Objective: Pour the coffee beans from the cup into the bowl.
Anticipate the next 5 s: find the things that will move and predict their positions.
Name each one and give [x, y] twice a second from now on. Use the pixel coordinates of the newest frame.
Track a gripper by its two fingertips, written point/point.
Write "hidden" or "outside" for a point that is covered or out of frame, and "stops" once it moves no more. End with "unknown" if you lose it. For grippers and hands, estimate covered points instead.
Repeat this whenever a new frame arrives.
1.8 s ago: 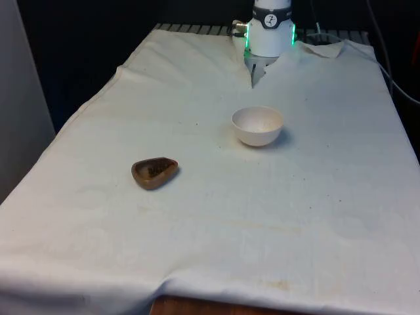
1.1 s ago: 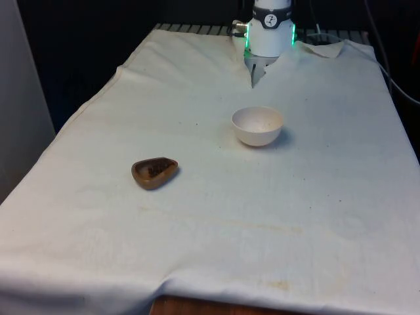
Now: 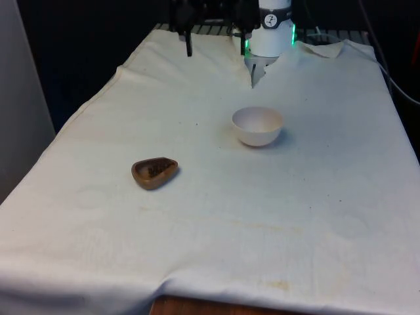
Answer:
black robot gripper: [190, 56]/[243, 54] [171, 73]/[223, 71] [170, 92]/[221, 87] [164, 112]/[213, 106] [151, 120]/[199, 113] [138, 130]/[185, 122] [128, 148]/[176, 139] [112, 161]/[160, 151] [98, 171]/[147, 162] [95, 176]/[144, 168] [97, 177]/[146, 170]

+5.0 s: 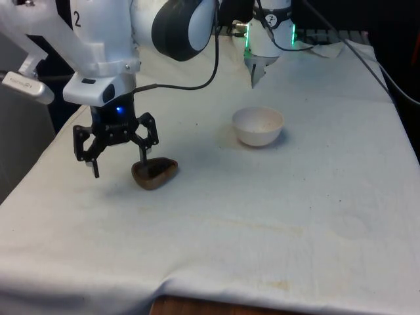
brown wooden cup: [154, 173] [154, 173] [154, 173] [154, 173] [154, 173] [154, 173] [154, 173] [154, 173] [155, 173] [155, 173] [156, 164]
dark coffee beans: [158, 169] [158, 169] [158, 169] [158, 169] [158, 169] [158, 169] [158, 169] [158, 169] [157, 169] [157, 169] [158, 161]
black robot gripper: [97, 177]/[146, 170] [100, 180]/[148, 173] [103, 181]/[150, 172] [106, 182]/[152, 170] [108, 182]/[154, 167] [110, 183]/[154, 167] [112, 185]/[156, 168] [119, 185]/[150, 172] [127, 185]/[144, 176] [134, 184]/[140, 179] [134, 176]/[140, 171]

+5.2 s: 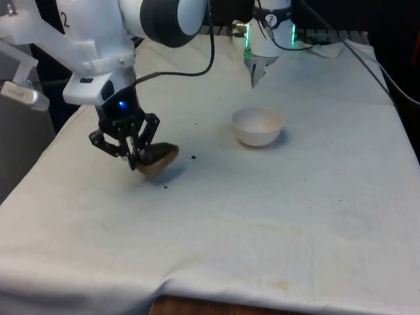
brown wooden cup: [156, 158] [156, 144] [157, 132] [157, 118] [158, 104] [160, 97] [164, 97] [164, 98] [165, 93] [169, 83] [172, 82]
dark coffee beans: [158, 155] [158, 140] [159, 129] [159, 115] [160, 101] [162, 94] [166, 93] [166, 94] [167, 89] [171, 79] [173, 78]
black robot gripper: [133, 170]/[140, 165] [133, 155]/[140, 150] [134, 143]/[141, 138] [134, 129]/[141, 125] [135, 115]/[142, 111] [137, 107]/[144, 103] [141, 105]/[148, 102] [141, 105]/[148, 102] [141, 99]/[149, 97] [145, 89]/[153, 86] [148, 87]/[155, 85]

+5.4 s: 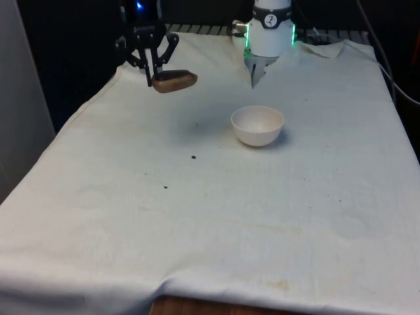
brown wooden cup: [174, 81] [188, 79] [201, 79] [206, 79] [211, 79] [217, 79] [224, 80] [224, 81] [225, 85] stops
dark coffee beans: [175, 77] [190, 75] [202, 75] [207, 75] [212, 75] [219, 76] [225, 77] [226, 79] [227, 83] stops
black robot gripper: [150, 86]/[157, 83] [164, 85]/[172, 82] [178, 85]/[185, 82] [182, 84]/[189, 81] [186, 83]/[194, 81] [193, 84]/[200, 81] [200, 84]/[207, 82] [200, 84]/[208, 82] [201, 86]/[208, 84] stops

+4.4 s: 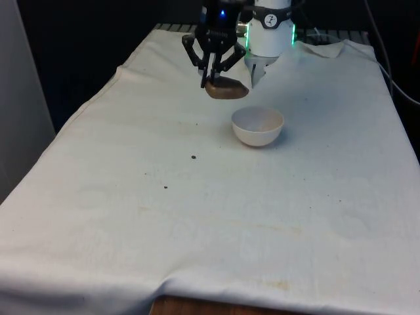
brown wooden cup: [226, 87] [224, 88] [219, 85] [224, 85] [227, 85] [225, 86] [227, 84] [229, 81] [231, 77] [240, 74] [245, 71]
dark coffee beans: [228, 85] [226, 86] [221, 84] [226, 84] [230, 84] [228, 84] [230, 83] [233, 79] [235, 75] [245, 73] [255, 90]
black robot gripper: [202, 87]/[210, 87] [200, 86]/[208, 86] [196, 82]/[204, 83] [201, 81]/[209, 82] [205, 79]/[213, 80] [204, 77]/[211, 79] [206, 73]/[213, 77] [209, 69]/[217, 72] [213, 62]/[219, 66] [223, 57]/[229, 62] [230, 53]/[236, 58]

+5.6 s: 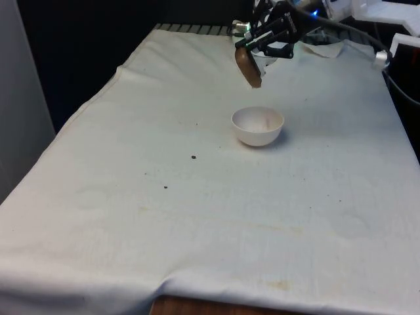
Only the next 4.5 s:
brown wooden cup: [248, 67] [246, 66] [247, 65] [250, 66] [253, 67] [254, 66] [252, 61] [251, 52] [252, 46] [251, 47]
dark coffee beans: [267, 123] hidden [257, 129] stops
black robot gripper: [236, 45]/[240, 52] [235, 43]/[240, 50] [238, 41]/[242, 47] [243, 41]/[246, 48] [248, 42]/[251, 49] [250, 40]/[253, 47] [249, 34]/[251, 42] [251, 25]/[253, 33] [252, 18]/[254, 26] [251, 20]/[253, 28]

